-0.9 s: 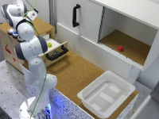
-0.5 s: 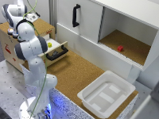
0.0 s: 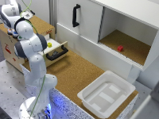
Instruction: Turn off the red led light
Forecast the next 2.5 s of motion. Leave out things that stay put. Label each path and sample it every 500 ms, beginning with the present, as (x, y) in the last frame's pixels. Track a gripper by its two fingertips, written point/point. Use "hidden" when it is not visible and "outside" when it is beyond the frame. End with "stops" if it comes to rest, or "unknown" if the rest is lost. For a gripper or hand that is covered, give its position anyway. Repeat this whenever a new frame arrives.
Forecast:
gripper: (19, 25)/(12, 29) (16, 22)/(10, 27) (16, 21)/(10, 25) (13, 24)/(11, 25) (11, 25)/(11, 25) (11, 25)/(11, 25)

